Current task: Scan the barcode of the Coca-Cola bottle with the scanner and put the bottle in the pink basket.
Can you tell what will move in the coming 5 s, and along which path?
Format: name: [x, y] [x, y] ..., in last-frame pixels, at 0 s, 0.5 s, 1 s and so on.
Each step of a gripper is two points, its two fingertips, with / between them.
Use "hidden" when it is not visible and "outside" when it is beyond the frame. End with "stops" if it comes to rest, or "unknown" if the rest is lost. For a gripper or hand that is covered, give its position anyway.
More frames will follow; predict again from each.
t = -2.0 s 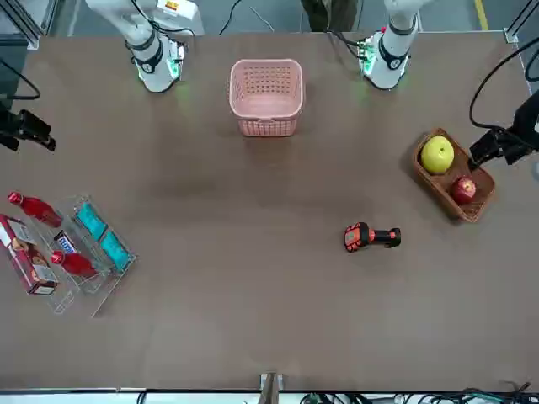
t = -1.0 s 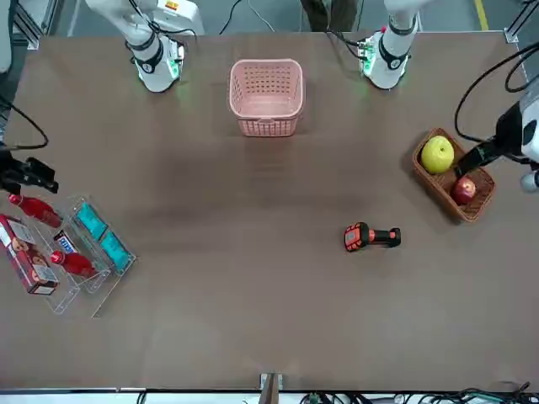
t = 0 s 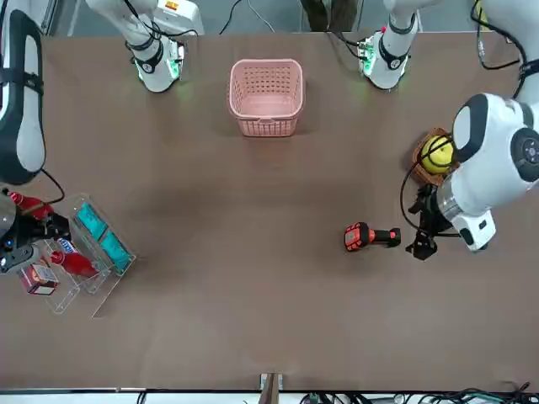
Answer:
red Coca-Cola bottle: [79, 264] [79, 264] [79, 264] [79, 264] [79, 264] [79, 265] [79, 266] [79, 265] [76, 258] [86, 237] [119, 223]
left gripper: [67, 242]/[69, 229] [70, 248]/[73, 236] [72, 254]/[75, 240] [70, 257]/[72, 243] [69, 260]/[72, 247] [65, 262]/[70, 250] [62, 264]/[67, 253] [61, 261]/[64, 254] [57, 252]/[61, 245] [67, 231]/[70, 224] [99, 221]/[100, 215]
right gripper: [419, 258]/[408, 247] [400, 261]/[392, 244] [386, 261]/[381, 240] [384, 260]/[381, 235] [382, 259]/[380, 233] [380, 260]/[380, 232] [380, 260]/[380, 232] [379, 257]/[379, 234] [379, 251]/[379, 236] [378, 251]/[378, 236] [371, 252]/[370, 236]

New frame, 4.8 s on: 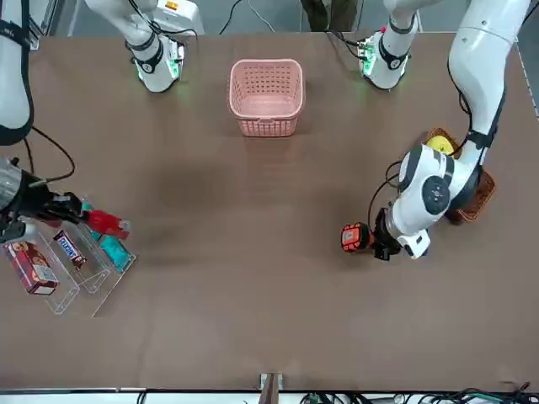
red Coca-Cola bottle: [105, 223] [140, 223] [175, 224] [206, 226] [224, 237] [243, 241] [258, 242] [265, 248] [263, 255] stops
orange and black barcode scanner: [368, 238] [351, 237] [334, 235] [317, 235] [313, 244] [312, 249] stops
left gripper: [85, 221]/[87, 214] [119, 222]/[120, 216] [152, 224]/[153, 218] [184, 227]/[185, 221] [203, 238]/[204, 231] [221, 241]/[223, 234] [239, 242]/[241, 235] [246, 247]/[248, 241] [243, 254]/[244, 247] stops
right gripper: [377, 253]/[376, 237] [362, 251]/[360, 235] [346, 249]/[343, 233] [330, 248]/[326, 231] [327, 255]/[323, 239] [326, 259]/[322, 243] stops

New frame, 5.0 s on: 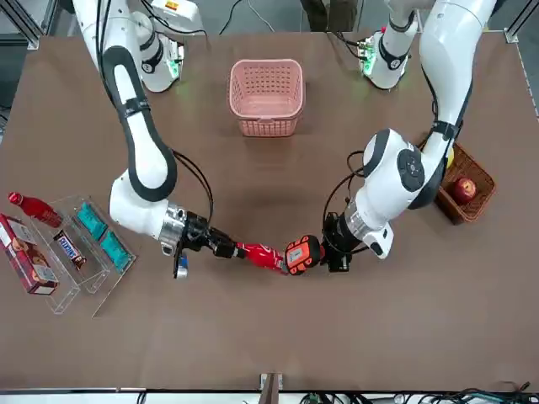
red Coca-Cola bottle: [263, 257] [253, 214] [244, 171] [235, 128] [244, 107] [252, 85] [261, 75] [262, 92] [262, 106] stops
orange and black barcode scanner: [313, 252] [327, 251] [340, 249] [354, 247] [358, 244] [362, 240] [365, 237] stops
left gripper: [243, 256]/[244, 249] [234, 213]/[236, 206] [225, 170]/[227, 163] [216, 127]/[219, 120] [229, 103]/[234, 97] [242, 78]/[249, 74] [253, 65]/[262, 61] [256, 85]/[264, 82] [258, 102]/[266, 98] [258, 104]/[268, 100] [254, 112]/[264, 106]
right gripper: [328, 262]/[323, 246] [341, 261]/[337, 245] [353, 260]/[350, 244] [366, 258]/[364, 242] [370, 255]/[367, 239] [373, 252]/[371, 236] [375, 249]/[373, 233] [374, 249]/[373, 233] [373, 250]/[372, 233] [372, 255]/[372, 231] [374, 260]/[374, 231]

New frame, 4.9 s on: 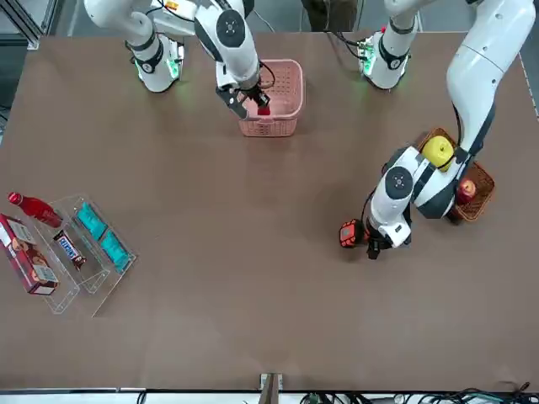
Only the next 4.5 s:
left gripper: [259, 106]/[269, 101] [234, 136]/[243, 127] [210, 165]/[216, 152] [122, 173]/[127, 164] [79, 164]/[84, 156] [48, 151]/[52, 143] [45, 157]/[50, 147] [42, 157]/[46, 148] stops
right gripper: [371, 258]/[372, 230] [384, 267]/[382, 236] [396, 275]/[392, 242] [425, 268]/[430, 246] [454, 244]/[457, 230] [483, 217]/[480, 208] [504, 174]/[501, 165] [501, 176]/[497, 167] [493, 190]/[489, 180] [490, 191]/[487, 182]

